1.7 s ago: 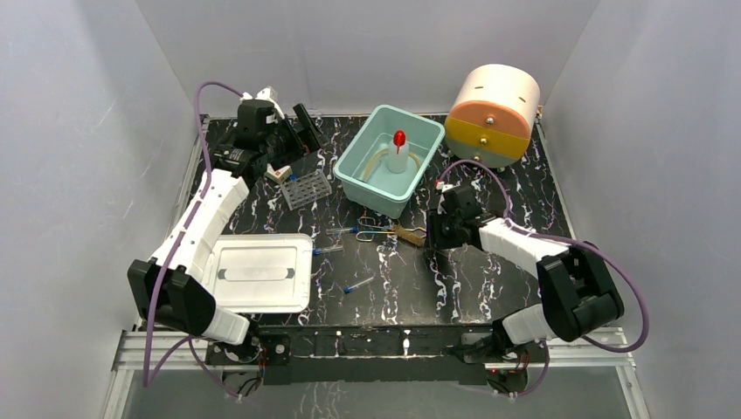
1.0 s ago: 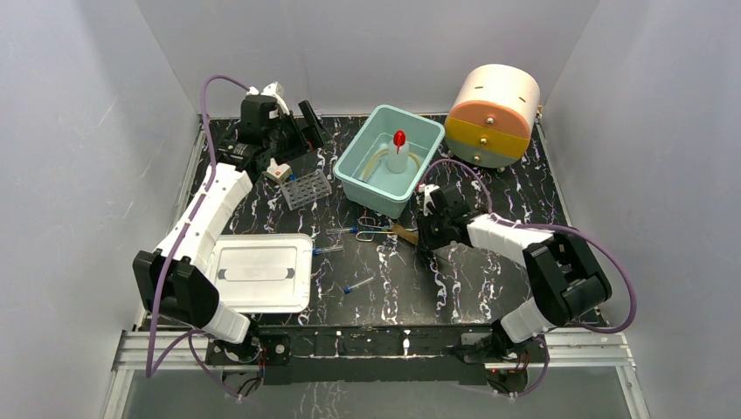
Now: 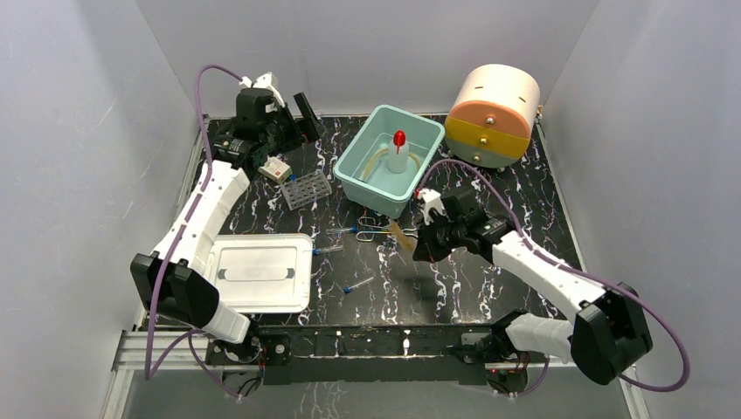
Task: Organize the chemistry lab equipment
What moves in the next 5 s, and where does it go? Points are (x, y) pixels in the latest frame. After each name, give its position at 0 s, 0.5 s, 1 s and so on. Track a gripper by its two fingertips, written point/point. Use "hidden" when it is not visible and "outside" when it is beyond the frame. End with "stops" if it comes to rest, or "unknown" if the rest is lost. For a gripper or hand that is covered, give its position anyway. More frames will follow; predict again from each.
brown test tube brush: (410, 249) (390, 178) (387, 156) (384, 154) (382, 163) stops
robot's left gripper: (292, 140)/(323, 128) (283, 131)/(315, 116) (284, 161)/(314, 144) (281, 168)/(311, 151) (281, 169)/(312, 153) (283, 170)/(313, 154) (287, 170)/(317, 154) (298, 198)/(325, 183) (306, 197)/(331, 184) stops
robot's right gripper: (414, 256)/(414, 256) (391, 188)/(391, 188) (382, 133)/(382, 133) (377, 135)/(377, 135) (381, 156)/(381, 156) (373, 150)/(379, 153) (370, 150)/(380, 149) (381, 224)/(392, 218) (395, 234)/(413, 226) (432, 227)/(450, 232) (435, 234)/(447, 241)

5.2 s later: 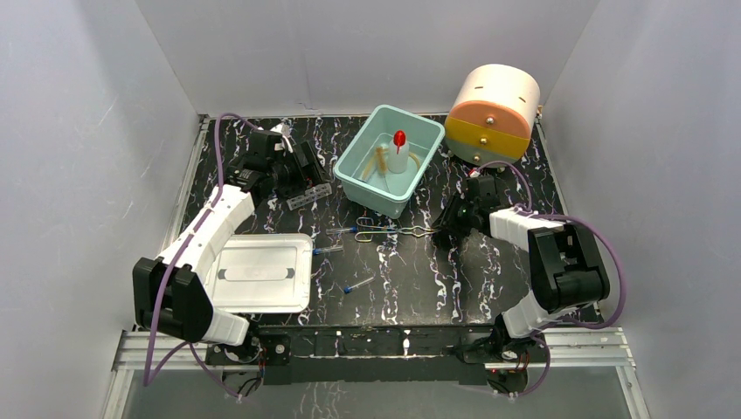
metal crucible tongs: (395, 230) (393, 230) (404, 230) (416, 229) (415, 232) (408, 229) (400, 226) (397, 222) (392, 211) (381, 191) (373, 140)
robot's left gripper: (304, 191)/(330, 178) (303, 191)/(330, 178) (319, 171)/(346, 166) (383, 177)/(403, 190) (415, 207)/(429, 225) (415, 229)/(421, 241) (412, 221)/(417, 231) (403, 228)/(407, 236) (403, 216)/(405, 219) (385, 180)/(387, 182) (378, 132)/(380, 133)
robot's right gripper: (434, 225)/(440, 229) (436, 226)/(436, 226) (447, 221)/(447, 221) (458, 212)/(458, 212) (460, 215)/(460, 215) (452, 208)/(452, 208) (444, 201)/(444, 201) (440, 193)/(440, 193) (435, 177)/(441, 178) (435, 131)/(447, 135) (437, 128)/(449, 133)

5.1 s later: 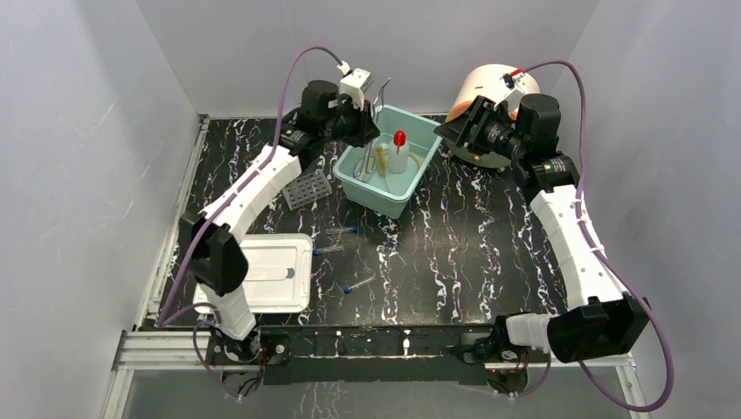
metal crucible tongs: (372, 131) (374, 143) (375, 151) (376, 158) (376, 163) (375, 168) stops
robot's left gripper: (378, 132)/(380, 133) (377, 151)/(379, 152) (376, 153)/(378, 154) (374, 163)/(376, 164) (373, 159)/(377, 161) (367, 135)/(375, 137) (291, 173)/(311, 170) (260, 209)/(281, 195) (254, 218)/(271, 199) stops
robot's right gripper: (437, 128)/(449, 133) (436, 130)/(447, 134) (435, 131)/(447, 136) (436, 129)/(448, 133) (437, 130)/(449, 134) (437, 141)/(450, 143) (373, 184)/(388, 176) (337, 235)/(349, 220) (332, 252)/(339, 239) (330, 252)/(334, 241) (332, 253)/(335, 245)

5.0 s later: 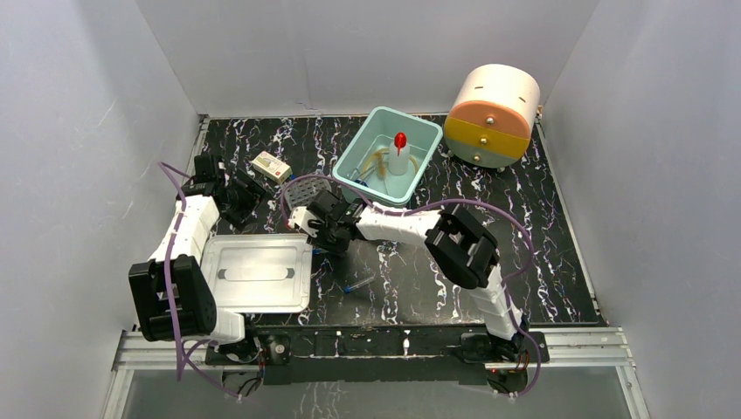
blue-capped test tube: (328, 250) (328, 249) (328, 238) (329, 218) (329, 211) (327, 210) (326, 209) hidden hidden hidden hidden
robot's left gripper: (259, 220)/(273, 199) (266, 219)/(279, 198) (291, 223)/(304, 204) (316, 210)/(325, 199) (322, 209)/(326, 203) (324, 206)/(326, 204) (314, 201)/(317, 199) (277, 181)/(281, 179) (279, 173)/(283, 172) (290, 169)/(293, 171) (280, 170)/(283, 172)
robot's right gripper: (332, 253)/(335, 245) (333, 250)/(334, 247) (344, 249)/(345, 246) (336, 221)/(338, 219) (335, 217)/(337, 214) (333, 217)/(335, 215) (330, 225)/(342, 210) (339, 203)/(355, 189) (351, 204)/(368, 191) (355, 203)/(372, 190) (358, 203)/(375, 190)

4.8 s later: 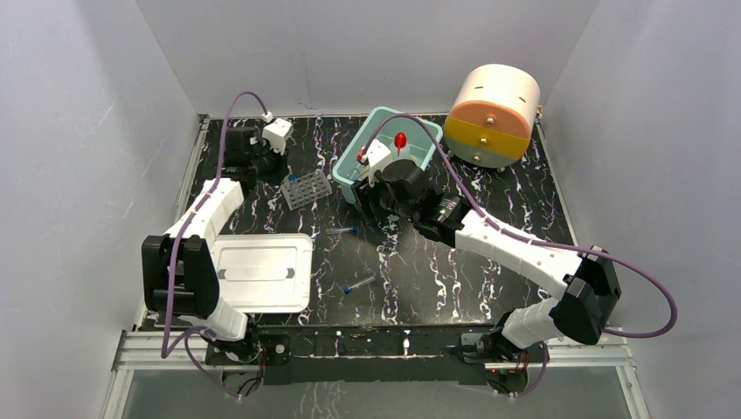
robot's left gripper: (284, 169)/(287, 171) (283, 172)/(286, 174) (282, 167)/(285, 170) (284, 174)/(287, 176) (285, 175)/(288, 177) (285, 175)/(288, 177) (286, 178)/(288, 180) (285, 182)/(289, 184) (282, 180)/(291, 186) (265, 163)/(286, 173) (260, 155)/(280, 149)
robot's right gripper: (356, 203)/(374, 190) (359, 203)/(376, 190) (359, 204)/(376, 191) (361, 204)/(378, 191) (361, 206)/(379, 193) (362, 206)/(379, 193) (362, 205)/(379, 193) (363, 205)/(380, 193) (363, 205)/(380, 193) (361, 208)/(377, 194) (347, 216)/(361, 202)

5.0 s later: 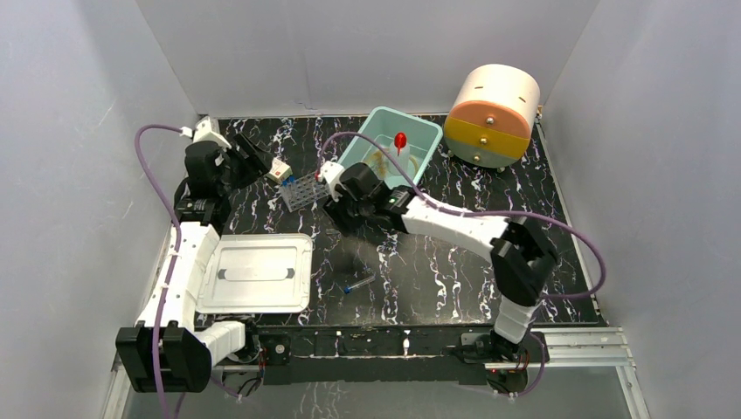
blue-capped test tube: (343, 230) (343, 230) (343, 230) (343, 235) (344, 232) (344, 207) (354, 209) (365, 227) hidden hidden (369, 235)
robot's left gripper: (250, 166)/(269, 154) (229, 170)/(253, 150) (230, 170)/(255, 150) (241, 170)/(265, 152) (244, 169)/(270, 152) (257, 167)/(283, 152) (302, 162)/(329, 153) (280, 173)/(311, 159) (269, 185)/(299, 167) stops
robot's right gripper: (334, 225)/(346, 210) (328, 232)/(338, 218) (331, 237)/(339, 224) (332, 241)/(336, 235) (335, 235)/(337, 232) (334, 201)/(337, 198) (350, 163)/(354, 162) (343, 202)/(354, 197) (354, 245)/(367, 230) stops

